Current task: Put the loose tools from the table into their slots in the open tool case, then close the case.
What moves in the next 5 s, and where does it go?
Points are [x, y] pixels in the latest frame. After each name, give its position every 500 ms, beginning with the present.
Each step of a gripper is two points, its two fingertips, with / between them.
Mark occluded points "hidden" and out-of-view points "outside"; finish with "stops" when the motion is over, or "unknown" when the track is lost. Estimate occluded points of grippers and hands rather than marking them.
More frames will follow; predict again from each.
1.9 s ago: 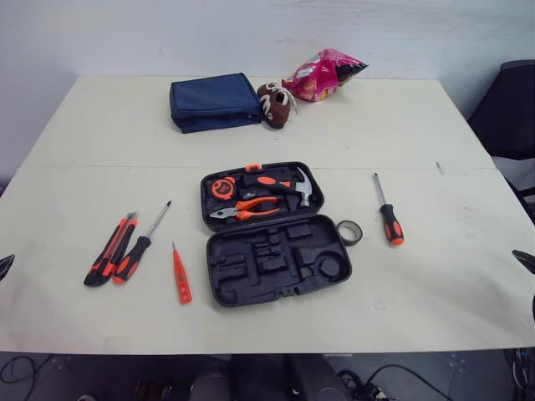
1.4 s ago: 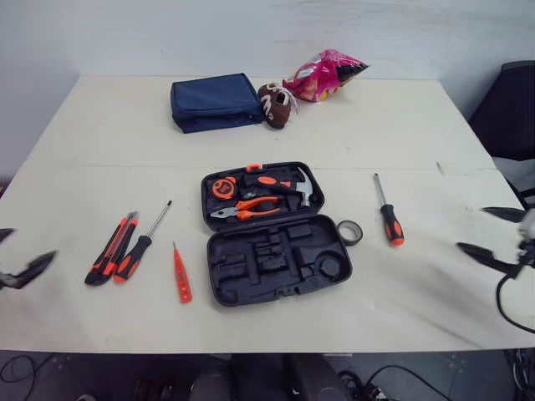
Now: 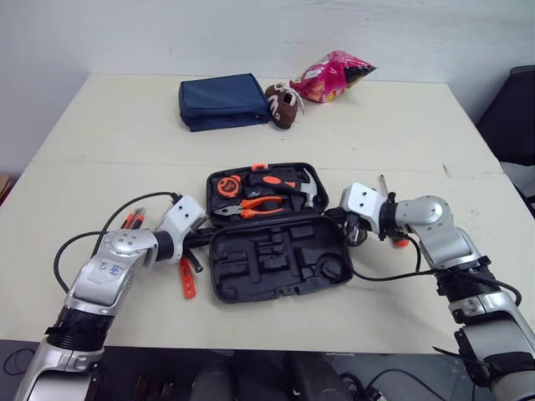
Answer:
black tool case: [276, 233] [274, 244] [273, 246] [275, 248] [276, 248] [277, 247] [279, 248] stops
black and orange Phillips screwdriver: hidden [145, 246] [145, 244] [145, 245] [147, 244] [148, 243] [152, 241] [157, 240] [161, 233] [214, 222] [262, 249]
black and orange flathead screwdriver: [395, 217] [395, 217] [395, 217] [397, 218] [398, 220] [400, 221] [403, 222] [406, 223] stops
orange voltage tester pen: [186, 272] [187, 272] [187, 271] [187, 273] [188, 272] [189, 270] [191, 269] [194, 268] stops
left gripper: [219, 230]/[220, 234] [219, 230]/[219, 234] [200, 227]/[201, 230] [39, 227]/[61, 244] [27, 219]/[64, 240] [104, 237]/[137, 254] [135, 242]/[165, 257] [151, 243]/[179, 257] [157, 238]/[171, 245] [199, 223]/[205, 238] [242, 241]/[242, 256]
right gripper: [324, 211]/[324, 216] [326, 230]/[327, 234] [340, 227]/[340, 231] [464, 239]/[440, 265] [464, 209]/[435, 241] [393, 216]/[375, 258] [372, 217]/[358, 265] [366, 214]/[354, 265] [367, 217]/[356, 268] [385, 215]/[371, 262] [379, 231]/[369, 276]

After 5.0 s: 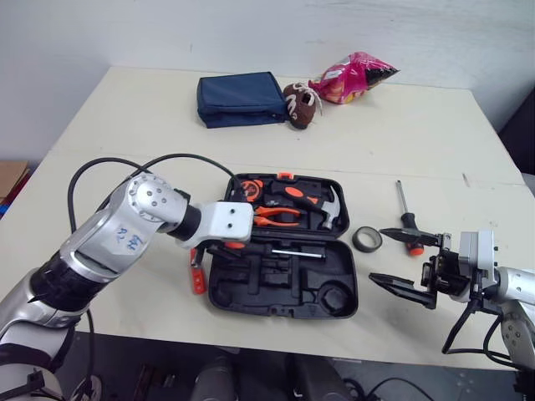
left gripper: [242, 241]/[242, 256] [242, 239]/[242, 251] [247, 237]/[250, 252] [252, 235]/[258, 253] [261, 236]/[266, 249] [271, 238]/[273, 245] [236, 225]/[243, 234] [170, 203]/[189, 219] [105, 180]/[135, 203] [78, 178]/[112, 203] [121, 192]/[148, 222]
right gripper: [379, 231]/[369, 276] [380, 233]/[367, 278] [378, 233]/[365, 279] [376, 233]/[364, 280] [376, 232]/[363, 278] [377, 230]/[363, 276] [408, 239]/[389, 280] [461, 254]/[433, 287] [513, 270]/[477, 295] [525, 272]/[485, 293] [493, 258]/[452, 275]

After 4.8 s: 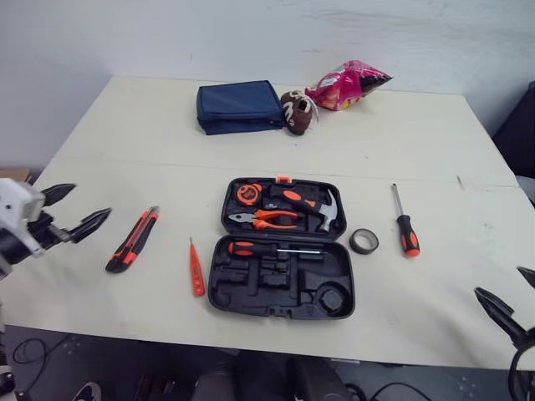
black and orange flathead screwdriver: [405, 226] [406, 224] [405, 222] [403, 209] [352, 225] [307, 248] [293, 256] [292, 258] stops
left gripper: [77, 185]/[112, 209] [187, 202]/[202, 242] [241, 213]/[245, 262] [246, 213]/[248, 265] [213, 220]/[217, 270] [192, 229]/[197, 277] [192, 235]/[197, 281] [192, 235]/[198, 281] [193, 236]/[199, 283] stops
right gripper: [517, 267]/[475, 288] [458, 243]/[419, 255] [427, 233]/[391, 240] [417, 217]/[394, 224] [362, 224]/[356, 240] [321, 242]/[320, 259] [310, 250]/[310, 263] [307, 252]/[307, 265] [307, 252]/[306, 266] [307, 251]/[305, 265] [303, 255]/[302, 267]

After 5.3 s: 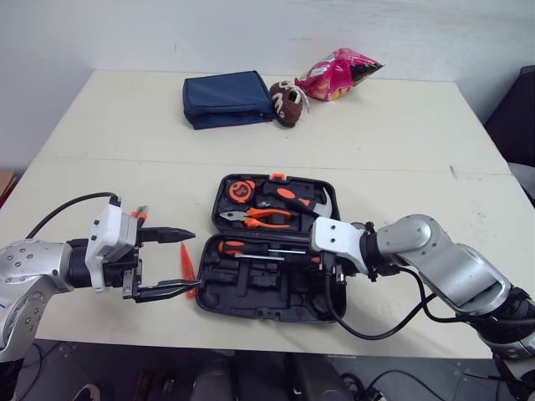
black and orange flathead screwdriver: [291, 260] [293, 261] [295, 268] [293, 267] [288, 267] [287, 268] [290, 270] [292, 269] [293, 269] [295, 270] [299, 270]
left gripper: [196, 236]/[202, 281] [196, 235]/[202, 281] [196, 235]/[202, 281] [201, 234]/[207, 280] [201, 235]/[207, 281] [201, 235]/[207, 280] [52, 241]/[81, 268] [51, 234]/[88, 260] [118, 249]/[154, 274] [164, 283]/[197, 305] [167, 283]/[200, 299]
right gripper: [304, 255]/[303, 267] [307, 256]/[306, 269] [310, 253]/[306, 292] [280, 261]/[281, 267] [278, 263]/[279, 269] [274, 267]/[275, 272] [407, 236]/[394, 266] [414, 228]/[399, 267] [386, 223]/[376, 266] [372, 220]/[365, 265] [369, 217]/[361, 262]

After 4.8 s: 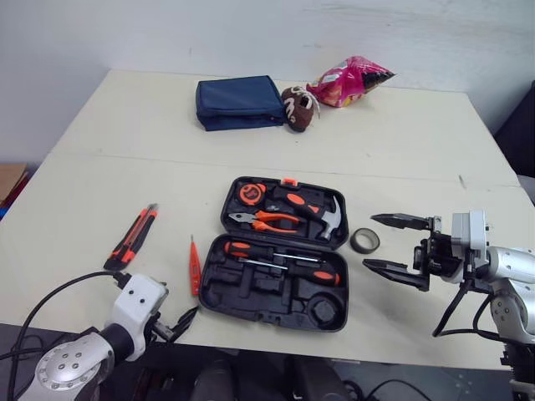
orange voltage tester pen: [195, 268] [192, 264] [190, 260] [190, 257] [194, 257] [190, 254] [198, 241] [229, 255] [249, 269] stops
left gripper: [167, 288]/[199, 307] [167, 276]/[201, 287] [167, 263]/[203, 270] [170, 254]/[204, 262] [178, 251]/[210, 259] [181, 251]/[200, 256] [193, 237]/[203, 246] [223, 249]/[227, 262] [244, 262]/[245, 276] stops
right gripper: [370, 217]/[363, 262] [366, 216]/[358, 261] [362, 215]/[353, 260] [355, 217]/[347, 262] [345, 223]/[342, 275] [344, 229]/[342, 282] [356, 237]/[352, 288] [359, 245]/[355, 295] [357, 244]/[352, 295] [353, 236]/[346, 287] [350, 233]/[342, 283]

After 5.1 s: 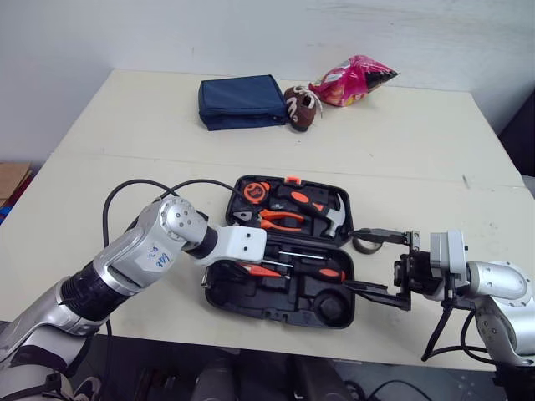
left gripper: [247, 262]/[248, 275] [247, 262]/[247, 275] [243, 258]/[245, 280] [247, 261]/[248, 272] [253, 263]/[253, 268] [255, 263]/[255, 267] [214, 244]/[216, 251] [69, 231]/[79, 248] [40, 227]/[67, 248] [88, 230]/[124, 246] [118, 231]/[151, 243]
right gripper: [349, 233]/[342, 283] [349, 241]/[344, 294] [351, 242]/[344, 294] [355, 246]/[349, 297] [356, 243]/[351, 294] [358, 238]/[352, 287] [390, 231]/[377, 276] [488, 233]/[459, 268] [461, 207]/[433, 244] [373, 217]/[364, 270] [356, 232]/[349, 288]

